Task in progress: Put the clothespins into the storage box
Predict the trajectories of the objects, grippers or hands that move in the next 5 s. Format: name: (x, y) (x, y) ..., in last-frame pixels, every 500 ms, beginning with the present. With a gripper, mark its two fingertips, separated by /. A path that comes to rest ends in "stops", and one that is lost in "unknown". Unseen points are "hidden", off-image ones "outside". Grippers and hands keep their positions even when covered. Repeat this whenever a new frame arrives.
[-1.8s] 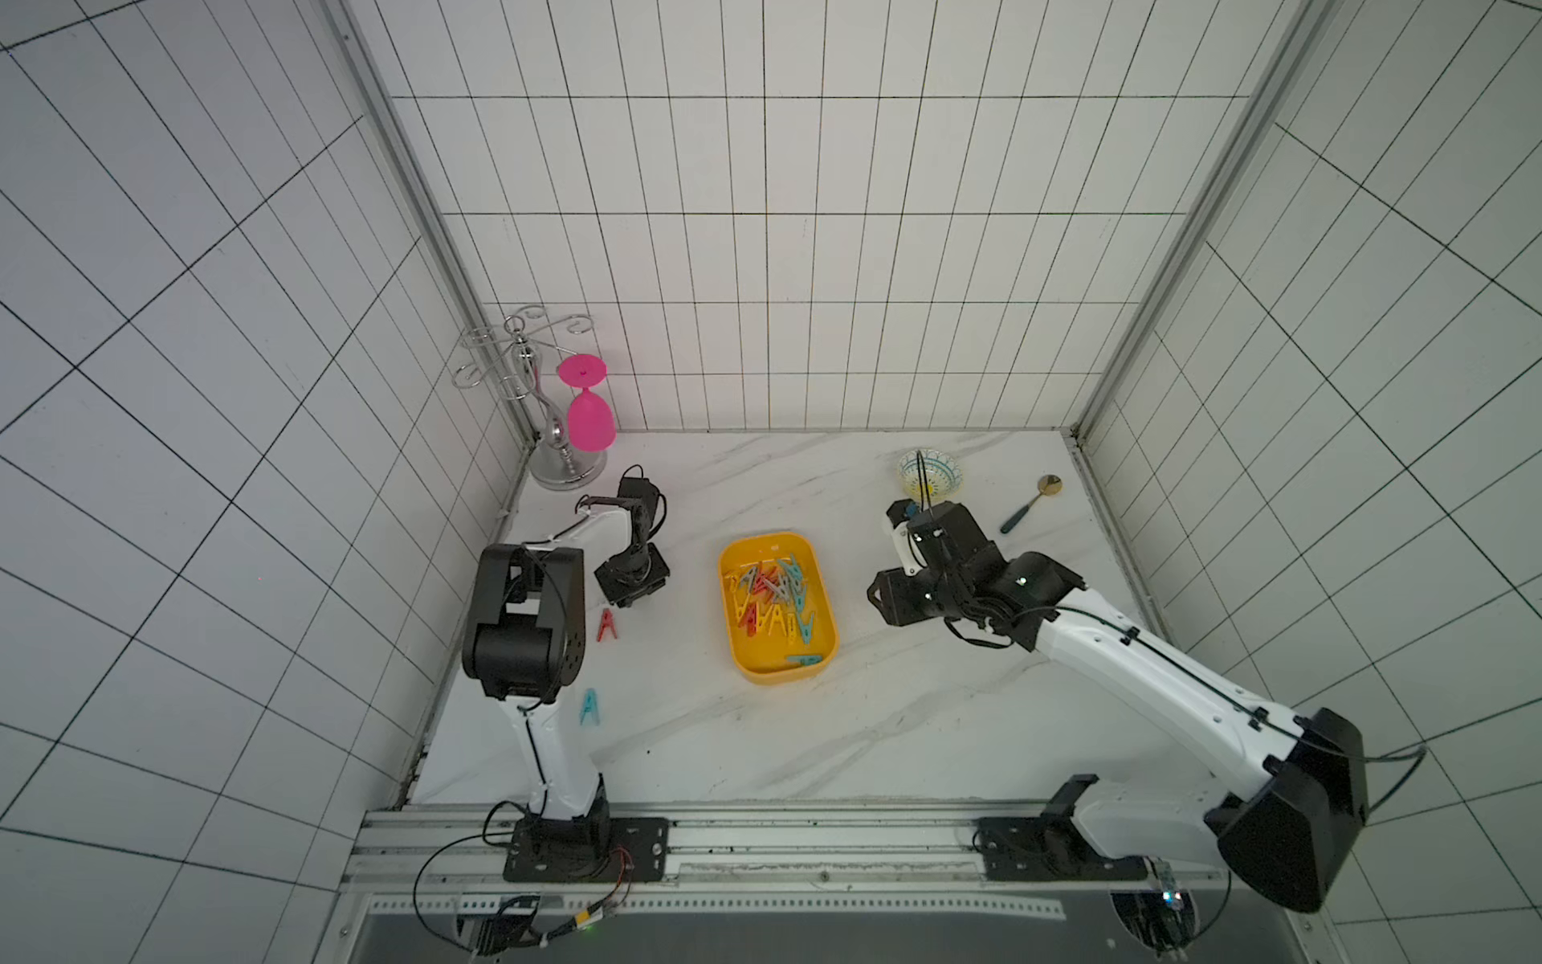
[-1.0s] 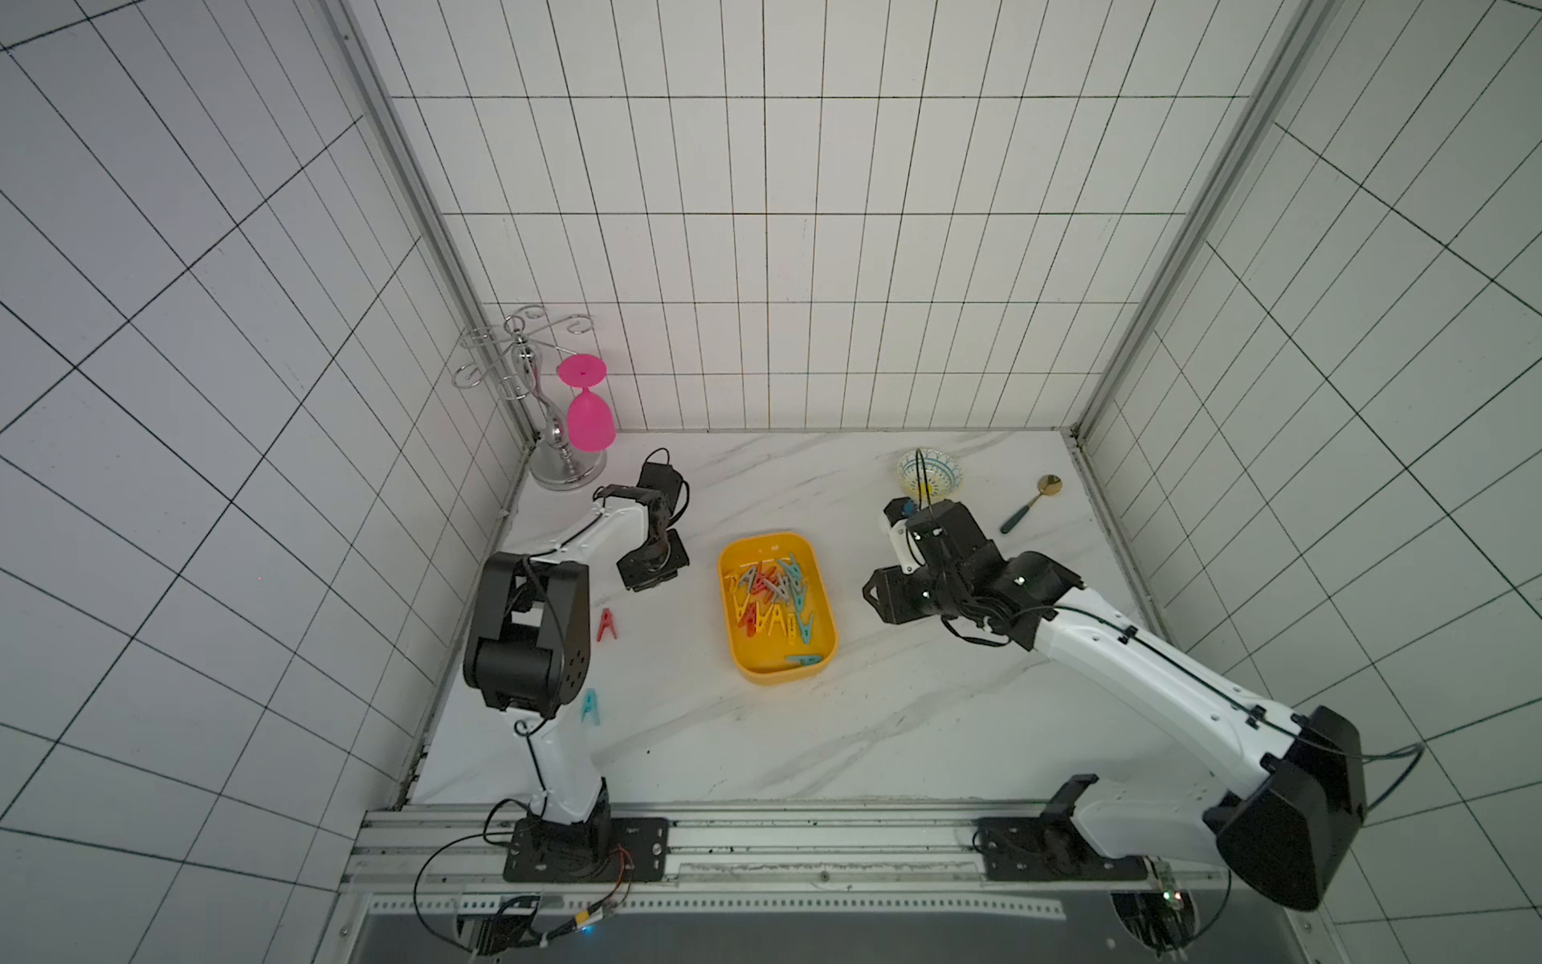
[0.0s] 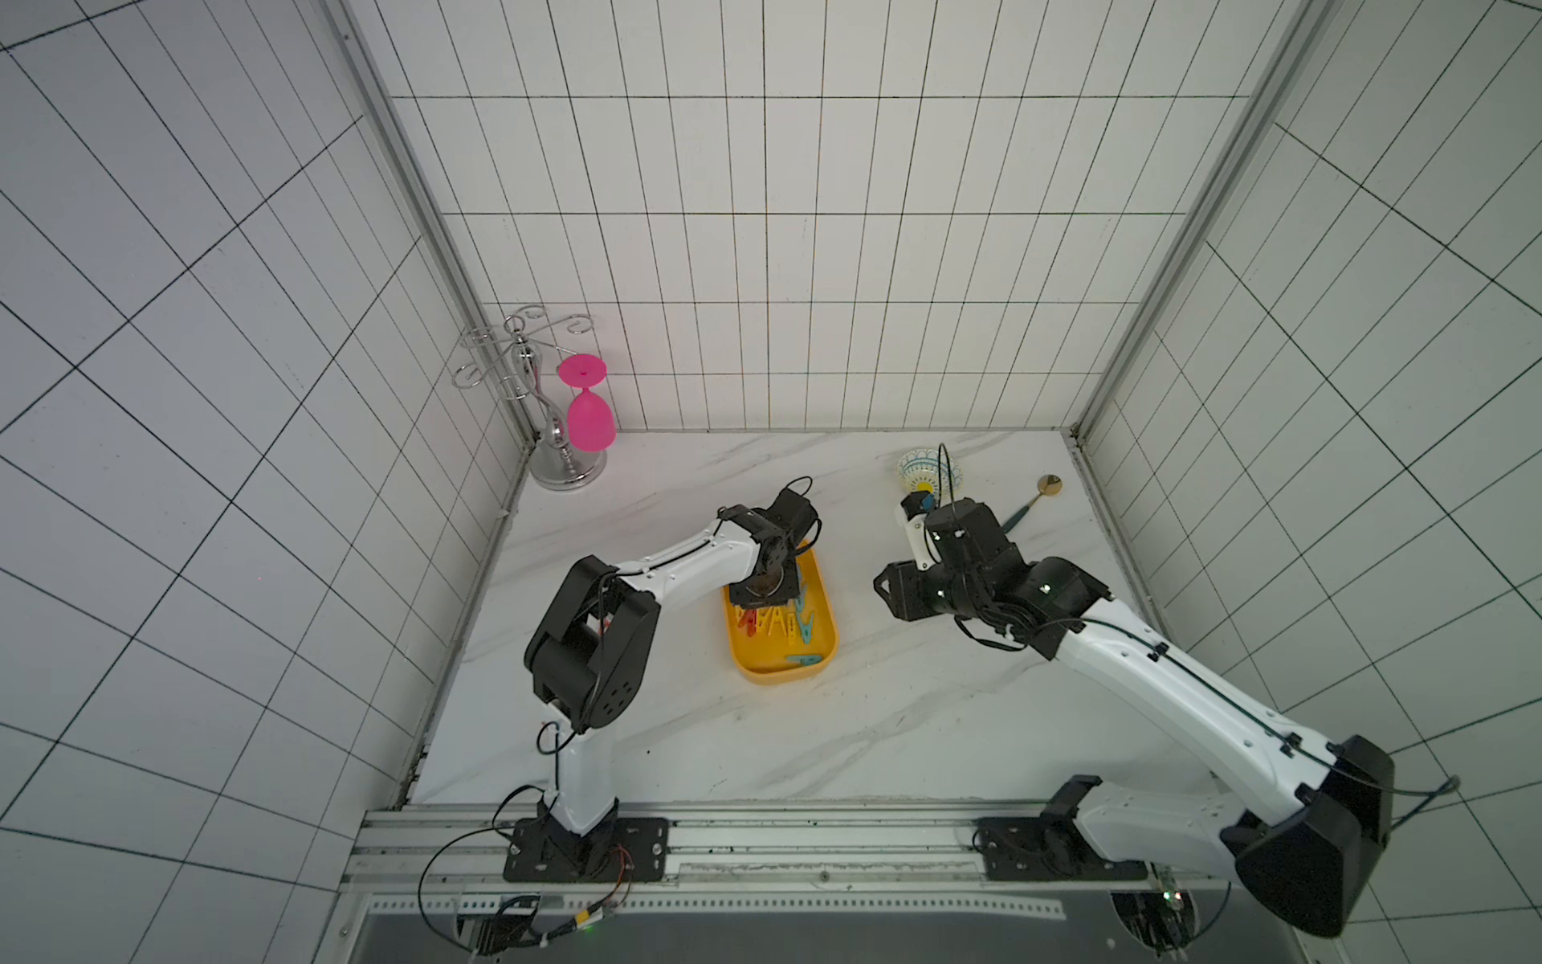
red clothespin: (605, 624) (605, 624) (605, 624) (605, 624) hidden hidden (747, 619) (747, 628) stops
robot's left gripper: (762, 599)/(774, 598) (688, 563)/(710, 555) (594, 630)/(617, 615) (593, 640)/(618, 626) (605, 637)/(620, 628) (685, 591)/(701, 587) (757, 609)/(776, 607) (697, 587)/(729, 574) (570, 671)/(596, 640) (571, 687)/(596, 657) (577, 697)/(601, 669)

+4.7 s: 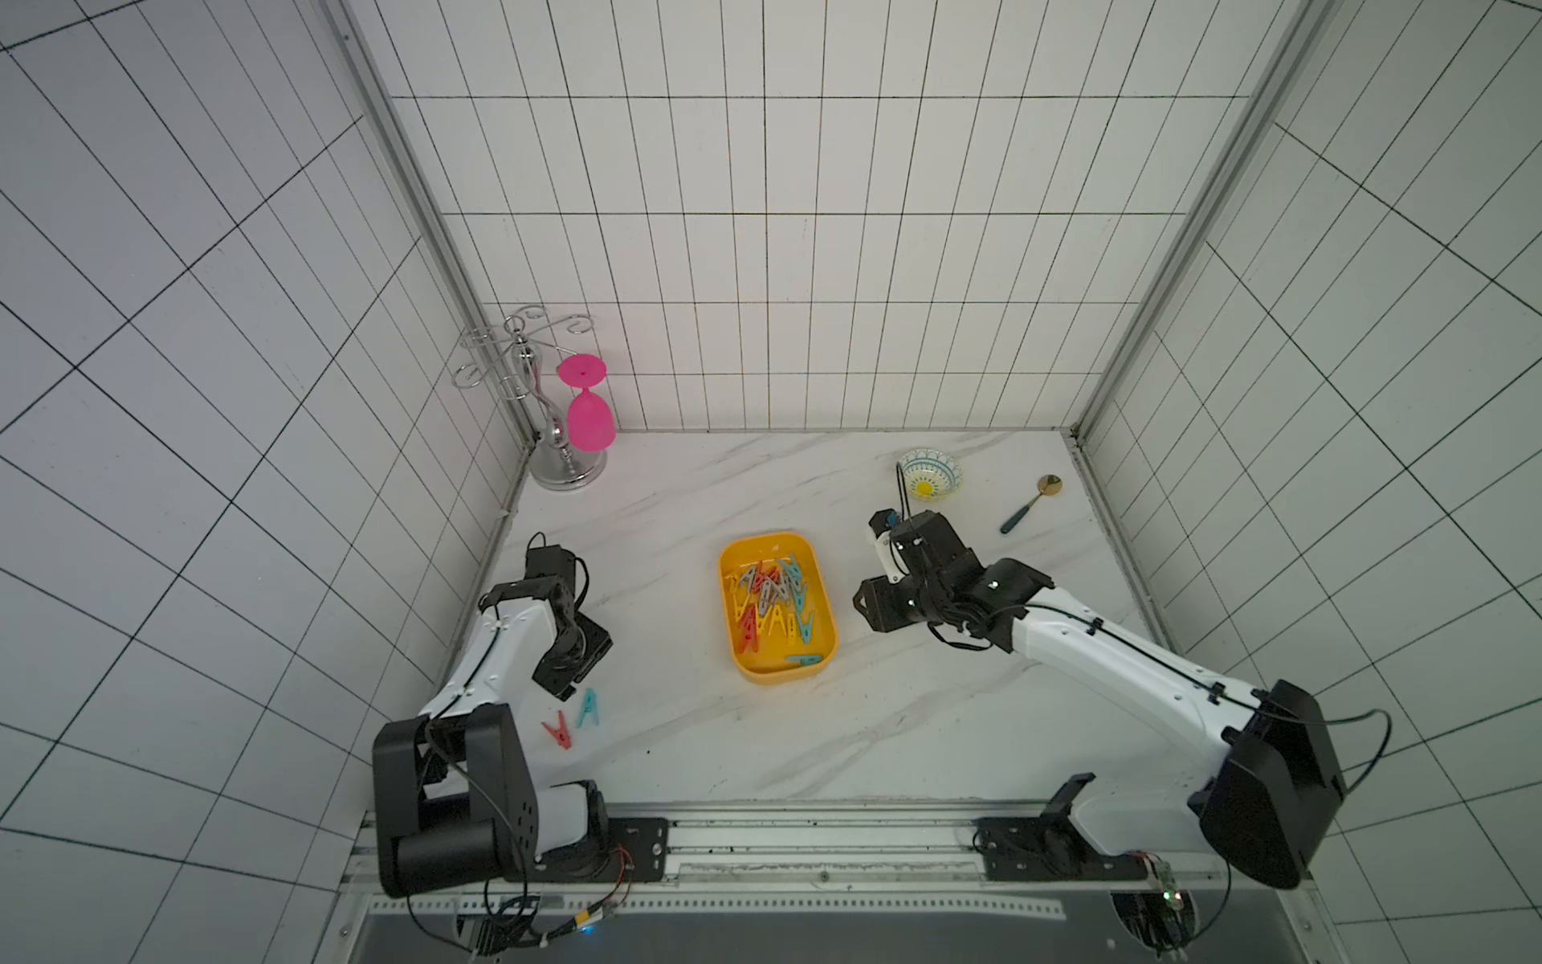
light blue clothespin: (588, 706) (597, 706) (606, 706) (610, 706) (610, 706) (627, 708) (639, 709) (639, 709) (639, 709) hidden (651, 687)
robot's left gripper: (573, 689)/(597, 660) (581, 699)/(605, 671) (611, 686)/(637, 663) (604, 681)/(633, 656) (601, 711)/(630, 685) (616, 707)/(645, 684) (624, 694)/(653, 670) (624, 728)/(654, 701) (641, 711)/(659, 696) (655, 671)/(667, 661) (653, 639)/(679, 621)

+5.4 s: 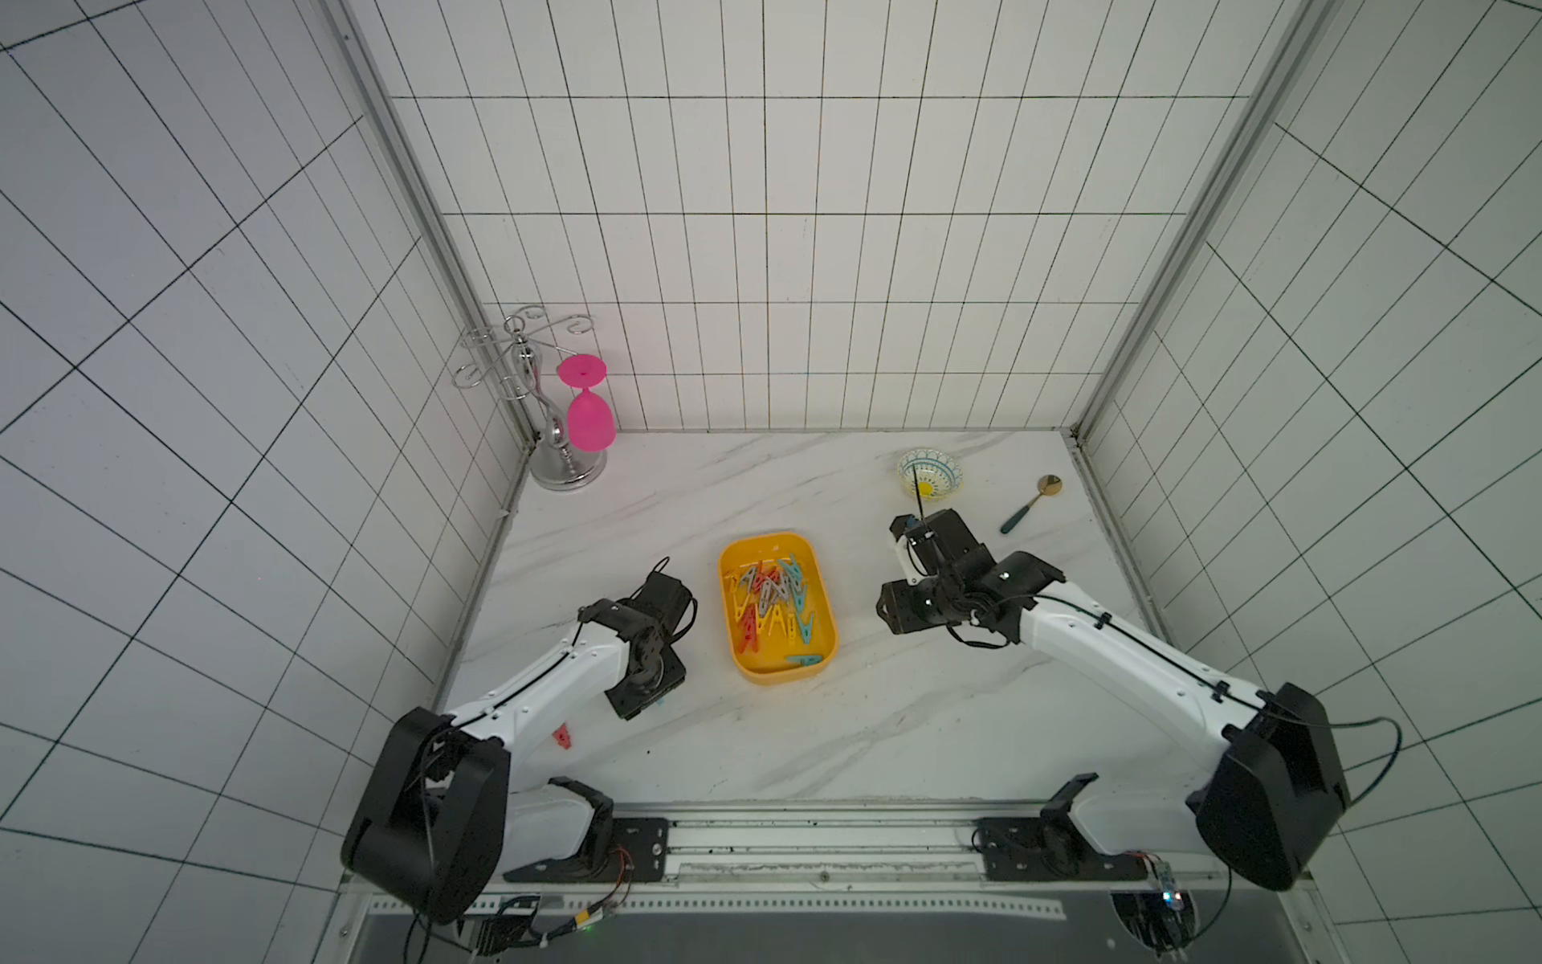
red clothespin: (559, 730) (559, 730) (559, 730) (559, 730) (559, 730) (559, 730) (559, 730) (559, 730) (561, 730) (581, 706) (613, 666)
robot's left gripper: (637, 703)/(664, 684) (650, 695)/(666, 684) (660, 676)/(670, 670) (725, 593)/(736, 588) (765, 588)/(785, 582) (659, 605)/(687, 585) (586, 671)/(610, 640) (548, 722)/(565, 685) (558, 734)/(574, 698) (581, 706)/(598, 679) (623, 651)/(642, 628)
robot's right gripper: (879, 609)/(905, 604) (879, 609)/(905, 604) (879, 610)/(906, 604) (892, 601)/(919, 598) (905, 592)/(932, 591) (904, 600)/(931, 598) (889, 609)/(915, 606) (874, 616)/(901, 611) (876, 632)/(904, 626) stops

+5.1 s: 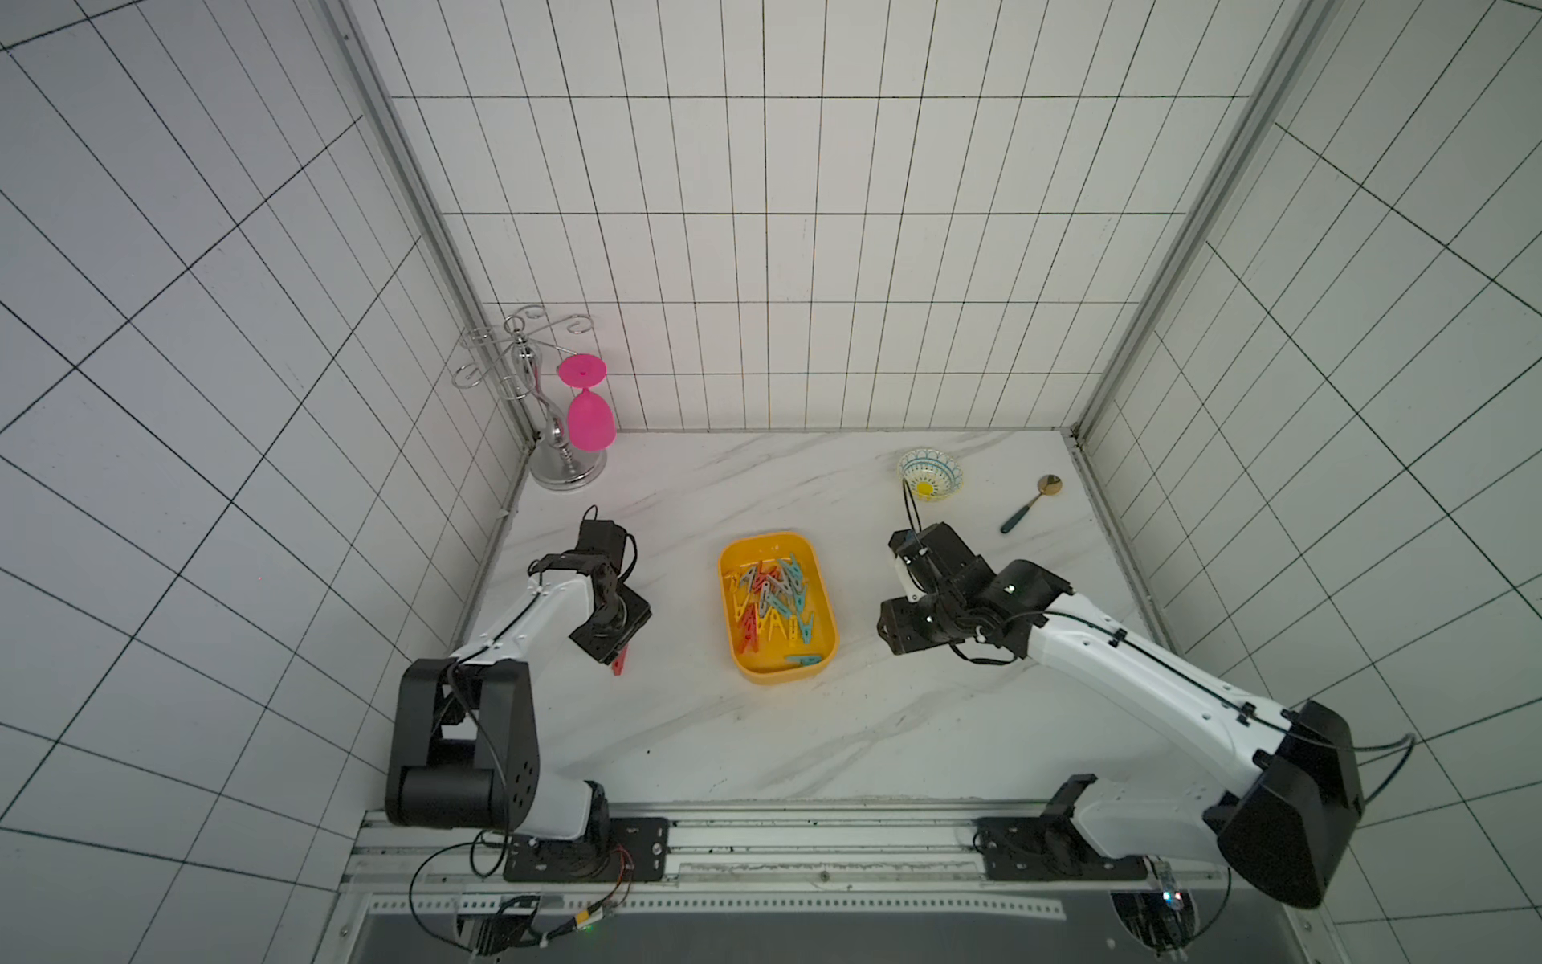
red clothespin: (619, 658) (614, 658) (614, 658) hidden (610, 641) (610, 639) hidden hidden (759, 622) stops
robot's left gripper: (616, 652)/(637, 627) (591, 673)/(616, 647) (612, 673)/(640, 652) (603, 671)/(629, 649) (600, 665)/(624, 643) (607, 652)/(617, 644) (628, 618)/(635, 613) (761, 608)/(769, 606) (737, 583)/(780, 574) (592, 578)/(650, 556) (552, 564)/(609, 540)
robot's right gripper: (880, 630)/(909, 623) (870, 616)/(899, 608) (869, 609)/(898, 602) (872, 612)/(902, 605) (872, 608)/(901, 602) (869, 612)/(898, 606) (874, 610)/(903, 605) (899, 604)/(928, 602) (904, 603)/(954, 601) (1029, 571)/(1094, 590) (1038, 565)/(1097, 585)

